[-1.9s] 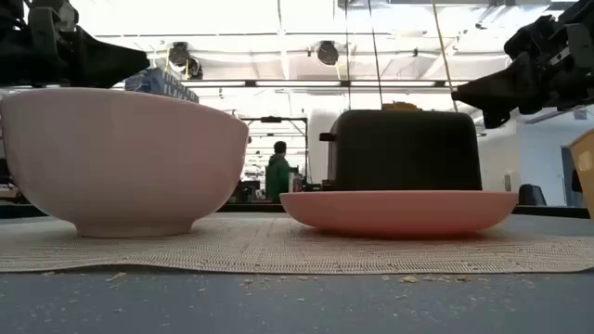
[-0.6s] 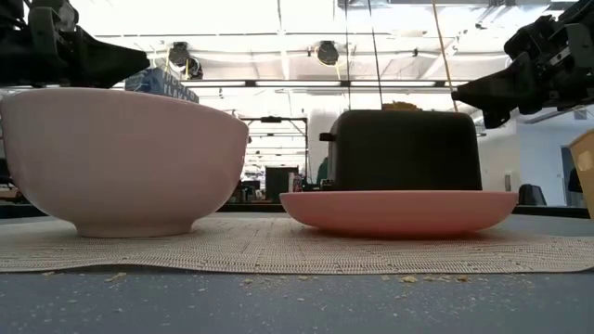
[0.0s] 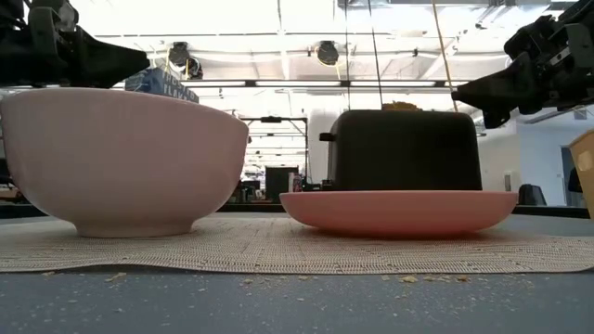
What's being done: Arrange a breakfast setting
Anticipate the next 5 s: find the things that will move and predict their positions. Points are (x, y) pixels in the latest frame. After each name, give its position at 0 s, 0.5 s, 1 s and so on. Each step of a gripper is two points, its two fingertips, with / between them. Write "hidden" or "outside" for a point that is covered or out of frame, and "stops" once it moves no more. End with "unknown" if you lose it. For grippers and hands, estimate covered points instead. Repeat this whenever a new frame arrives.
robot's left gripper: (151, 63)/(148, 57) (151, 60)/(147, 55) (151, 59)/(147, 54) (151, 60)/(147, 53) (153, 64)/(146, 49) (138, 23)/outside (124, 28)/(135, 9) (131, 60)/(146, 48) (131, 83)/(148, 75) (133, 110)/(151, 102) (136, 134)/(156, 129)

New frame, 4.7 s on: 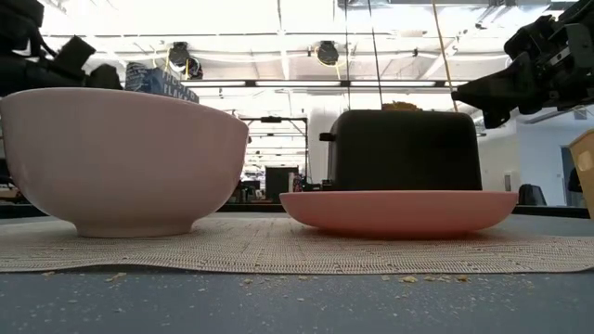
blue Frosted Flakes cereal box: (159, 145) (160, 145) (162, 145) (163, 145) (165, 144) (173, 138) (187, 114) (203, 89) (211, 90) (216, 89) (219, 76)
robot's left gripper: (133, 117)/(152, 111) (136, 142)/(158, 139) (139, 151)/(164, 148) (139, 153)/(165, 149) (143, 153)/(160, 151) (152, 137)/(168, 132) (171, 115)/(182, 105) (181, 97)/(188, 82) (183, 94)/(189, 78) (186, 83)/(191, 66) (188, 77)/(192, 62)
robot's right gripper: (460, 101)/(457, 104) (460, 101)/(457, 103) (460, 101)/(457, 103) (460, 101)/(457, 103) (460, 101)/(457, 103) (460, 101)/(457, 103) (460, 100)/(457, 103) (458, 64)/(454, 71) (458, 42)/(447, 72) (451, 37)/(440, 72) (438, 43)/(428, 77)

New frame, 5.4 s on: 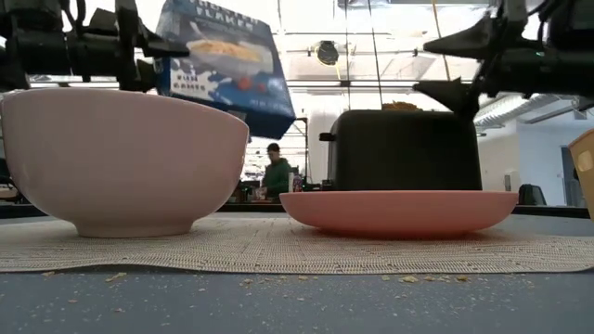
blue Frosted Flakes cereal box: (221, 65) (236, 25) (279, 0) (299, 0) (308, 0) (309, 0) (309, 0) (302, 0) (292, 0) stops
robot's left gripper: (188, 62)/(190, 45) (199, 24)/(199, 4) outside outside outside outside outside outside outside outside outside
robot's right gripper: (421, 46)/(414, 78) (396, 37)/(389, 72) (364, 29)/(360, 66) (348, 1)/(338, 42) outside/(324, 16) outside/(327, 8) outside/(328, 7) outside outside/(336, 11) outside/(333, 19) outside

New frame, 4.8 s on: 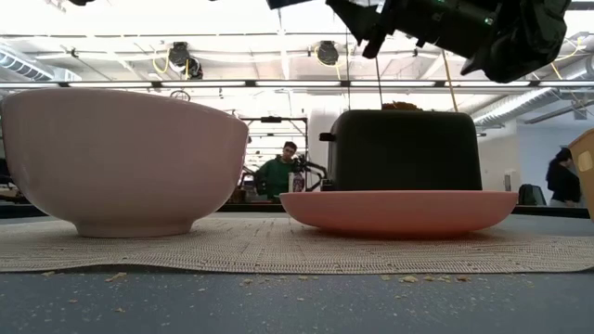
blue Frosted Flakes cereal box: (290, 0) (286, 0) (283, 0) (280, 0) (277, 0) (274, 0) (272, 0) (265, 17) (256, 42) stops
robot's left gripper: outside outside outside outside outside outside (236, 21)/outside (176, 96)/(169, 77) (154, 82)/(149, 58) (149, 83)/(140, 57) (147, 84)/(139, 57)
robot's right gripper: outside/(334, 2) outside outside outside outside/(347, 2) outside/(356, 19) outside/(357, 18) (375, 8)/(358, 35) (376, 23)/(359, 49) (374, 24)/(358, 50) (371, 26)/(358, 47)

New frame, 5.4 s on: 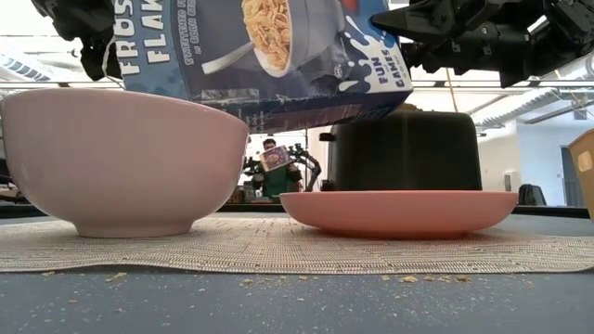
blue Frosted Flakes cereal box: (255, 46) (255, 46) (260, 42) (265, 38) (266, 35) (267, 34) (267, 33) (267, 32) (267, 28) (265, 22) (266, 29)
robot's left gripper: (147, 84)/(140, 56) (147, 84)/(140, 56) (148, 83)/(141, 54) (111, 95)/(100, 60) (130, 77)/(117, 46) (170, 63)/(157, 38) (174, 61)/(162, 36) (180, 54)/(170, 29) (180, 54)/(170, 29) (188, 38)/(177, 9) (186, 34)/(174, 6)
robot's right gripper: (371, 26)/(358, 47) (371, 23)/(358, 44) (368, 16)/(356, 36) outside/(360, 19) stops

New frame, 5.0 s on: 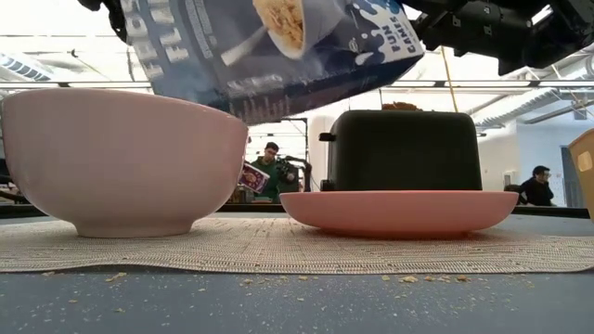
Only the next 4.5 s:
blue Frosted Flakes cereal box: (266, 29) (266, 30) (266, 31) (266, 31) (265, 30) (270, 30) (273, 24) (259, 46) (256, 42) (252, 38)
robot's left gripper: (186, 34)/(174, 6) (188, 24)/outside (188, 21)/outside (191, 16)/outside (189, 19)/outside (186, 28)/outside (186, 24)/outside (181, 33)/(172, 1) outside outside
robot's right gripper: outside/(360, 16) outside/(360, 16) outside/(360, 16) outside/(360, 15) outside/(360, 16) outside/(361, 7) outside/(362, 4) (373, 17)/(360, 39) stops

